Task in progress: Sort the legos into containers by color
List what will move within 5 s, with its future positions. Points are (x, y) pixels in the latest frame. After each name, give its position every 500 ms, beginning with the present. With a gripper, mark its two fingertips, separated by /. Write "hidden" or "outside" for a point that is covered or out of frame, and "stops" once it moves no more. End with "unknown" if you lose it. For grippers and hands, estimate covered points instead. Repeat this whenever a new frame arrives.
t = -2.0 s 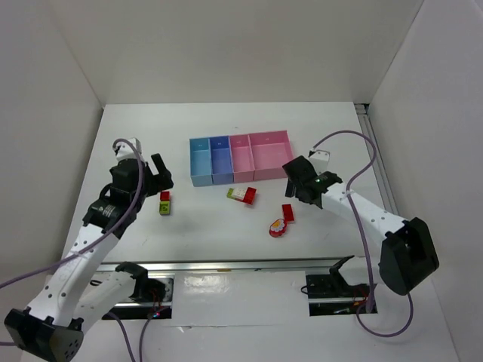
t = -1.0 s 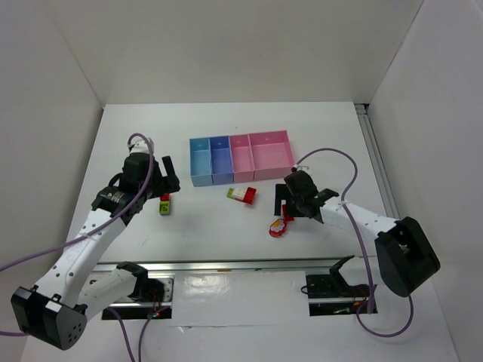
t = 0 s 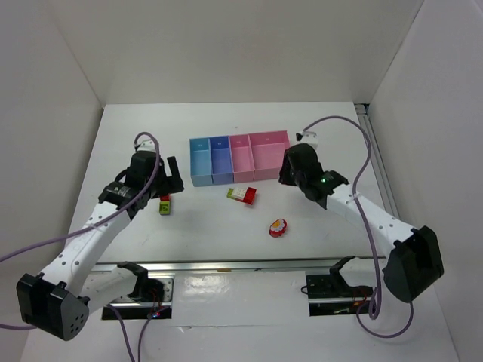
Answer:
red rectangular brick: hidden (268, 152) (267, 157) (267, 157) (267, 157) (267, 157) (267, 157) (264, 158) stops
red rounded brick with flower print: (278, 228) (278, 228) (278, 228) (278, 228) (277, 228) (276, 233) (273, 209) (277, 173) hidden (280, 152) (280, 152)
robot's left gripper: (155, 187)/(181, 181) (158, 197)/(182, 192) (154, 199)/(178, 194) (156, 197)/(179, 192) (161, 198)/(184, 193) (164, 198)/(187, 194) (166, 199)/(189, 195) (163, 198)/(187, 194) stops
robot's right gripper: (282, 173)/(291, 174) (265, 149)/(274, 150) (262, 148)/(281, 149) (269, 176)/(292, 178) (270, 225)/(293, 226) (268, 227)/(282, 227) (269, 204)/(281, 204) (274, 141)/(285, 143) (256, 162)/(276, 162) (242, 197)/(263, 198) (243, 198)/(254, 199)

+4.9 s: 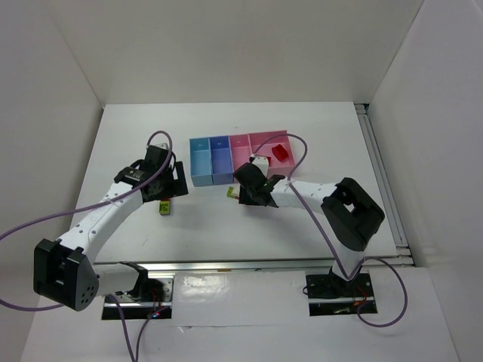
chunky red brick: hidden hidden (243, 188) (251, 181) (261, 171) (271, 162) (275, 145) (264, 148) stops
red sloped brick: (242, 198) (238, 194) (238, 197) (236, 198) (234, 197) (233, 196) (226, 187) (225, 185) (233, 188) stops
white brick: (239, 193) (233, 187) (233, 190) (231, 191) (230, 191) (229, 190) (222, 181) (219, 178) (226, 180) stops
robot's left gripper: (160, 196)/(184, 191) (179, 192)/(201, 193) (204, 188)/(222, 200) (217, 190)/(233, 204) (230, 195)/(236, 201) (225, 192)/(232, 198) (216, 184)/(224, 187) (216, 181)/(221, 184) (225, 186)/(228, 188) (227, 183)/(229, 186) (227, 182)/(229, 185)
robot's right gripper: (243, 199)/(254, 199) (242, 192)/(252, 192) (242, 196)/(249, 195) (239, 200)/(245, 199) (240, 199)/(246, 198) (267, 172)/(274, 173) (268, 147)/(282, 150) (259, 167)/(274, 166) (237, 196)/(242, 185) (232, 191)/(233, 186) (231, 191)/(232, 187)

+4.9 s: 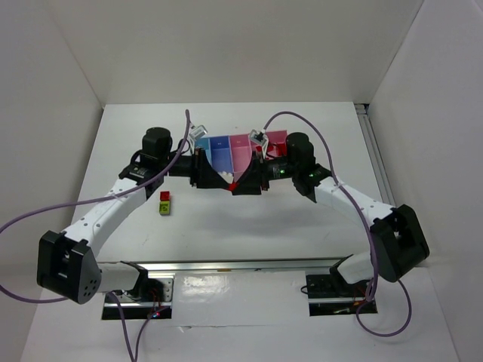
red sloped brick: (234, 186) (232, 186) (230, 186) (227, 186) (236, 180) (246, 174) hidden (272, 161) hidden (272, 161) (272, 161)
white brick: (226, 178) (225, 177) (225, 176) (226, 175) (217, 170) (207, 165) (201, 167) (206, 175) (216, 178) hidden hidden
small lime green brick: hidden hidden hidden hidden hidden (194, 165) (192, 169) (196, 176) (206, 177) (219, 196) hidden
robot's left gripper: (227, 183)/(229, 185) (229, 182)/(231, 185) (229, 181)/(231, 183) (229, 176)/(231, 179) (228, 175)/(231, 176) (222, 164)/(225, 164) (199, 164)/(204, 162) (203, 172)/(208, 170) (219, 176)/(222, 175) (222, 193)/(230, 192) (236, 213)/(244, 215)
robot's right gripper: (231, 192)/(232, 187) (230, 191)/(231, 187) (230, 190)/(231, 186) (229, 191)/(231, 187) (229, 193)/(230, 188) (238, 201)/(242, 197) (259, 157)/(268, 157) (261, 150)/(280, 150) (246, 168)/(257, 162) (266, 171)/(284, 171) (282, 177)/(302, 179)

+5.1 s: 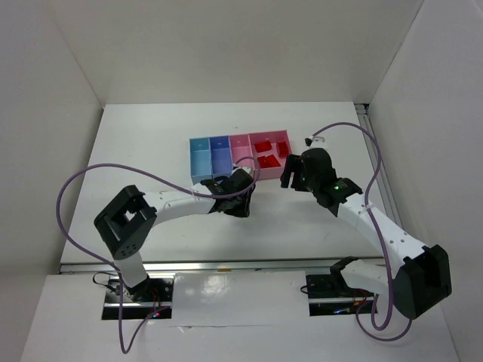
white brick: hidden (243, 210) (243, 210) (243, 210) (242, 209) hidden hidden hidden (248, 181) stops
small lime green brick: hidden (238, 217) (238, 217) (238, 217) (239, 216) (238, 216) (239, 216) (247, 199) (252, 189) stops
robot's left gripper: (238, 211)/(247, 213) (240, 206)/(257, 208) (226, 185)/(248, 187) (190, 207)/(210, 205) (189, 204)/(210, 201) (190, 203)/(210, 200) (189, 202)/(209, 200) (203, 192)/(222, 194) (239, 193)/(248, 201) (245, 193)/(250, 201) (250, 188)/(253, 195)
robot's right gripper: (282, 177)/(302, 179) (287, 180)/(308, 182) (285, 187)/(305, 189) (245, 213)/(264, 216) (232, 203)/(250, 208) (230, 203)/(243, 205) (234, 205)/(244, 206) (249, 168)/(258, 170) (239, 177)/(244, 176) stops

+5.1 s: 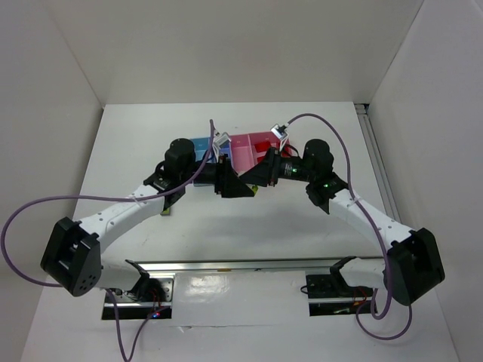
white brick: (247, 180) (247, 180) (251, 169) (241, 175) (236, 174) (236, 169) (240, 162) (245, 154) (244, 153) (241, 163) (244, 163)
small lime green brick: (252, 189) (252, 190) (253, 176) (243, 183) (238, 185) (235, 186) hidden hidden hidden hidden hidden
robot's left gripper: (251, 188)/(254, 193) (249, 189)/(252, 193) (220, 198)/(220, 198) (234, 199)/(240, 203) (242, 189)/(244, 192) (242, 191)/(243, 192) (229, 188)/(233, 189) (213, 172)/(220, 172) (207, 176)/(215, 176) (206, 175)/(214, 174) (213, 157)/(221, 155)
robot's right gripper: (238, 178)/(241, 177) (239, 177)/(241, 176) (245, 162)/(249, 163) (232, 172)/(235, 172) (228, 173)/(231, 174) (229, 172)/(232, 173) (235, 144)/(241, 144) (247, 148)/(255, 149) (239, 150)/(247, 150) (229, 144)/(250, 142) (272, 126)/(295, 130)

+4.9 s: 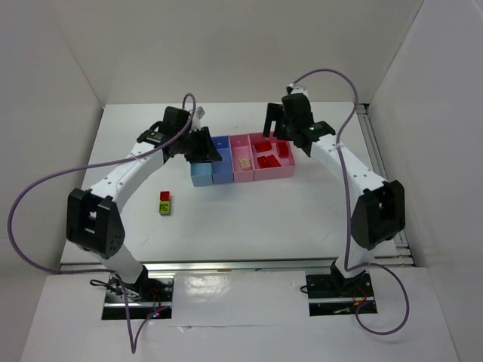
red, lime and purple brick stack: (165, 203) (165, 203) (165, 203) (165, 203) (165, 203) (168, 202) (169, 200) (184, 180) (215, 170) (223, 168) (223, 167)
robot's left gripper: (212, 161)/(220, 159) (212, 150)/(231, 145) (176, 164)/(200, 159) (158, 213)/(181, 204) (158, 210)/(173, 202) (164, 207)/(174, 203) (163, 208)/(174, 203) (172, 193)/(179, 190) (212, 178)/(215, 177) (221, 173)/(222, 174) (222, 174)/(223, 174)
robot's right gripper: (265, 130)/(287, 133) (274, 136)/(297, 140) (275, 136)/(299, 140) (273, 137)/(296, 141) (273, 137)/(296, 141) (272, 139)/(295, 143) (272, 139)/(295, 143) (263, 137)/(285, 140) (237, 139)/(246, 137) (227, 154)/(229, 151) (226, 158)/(225, 156)

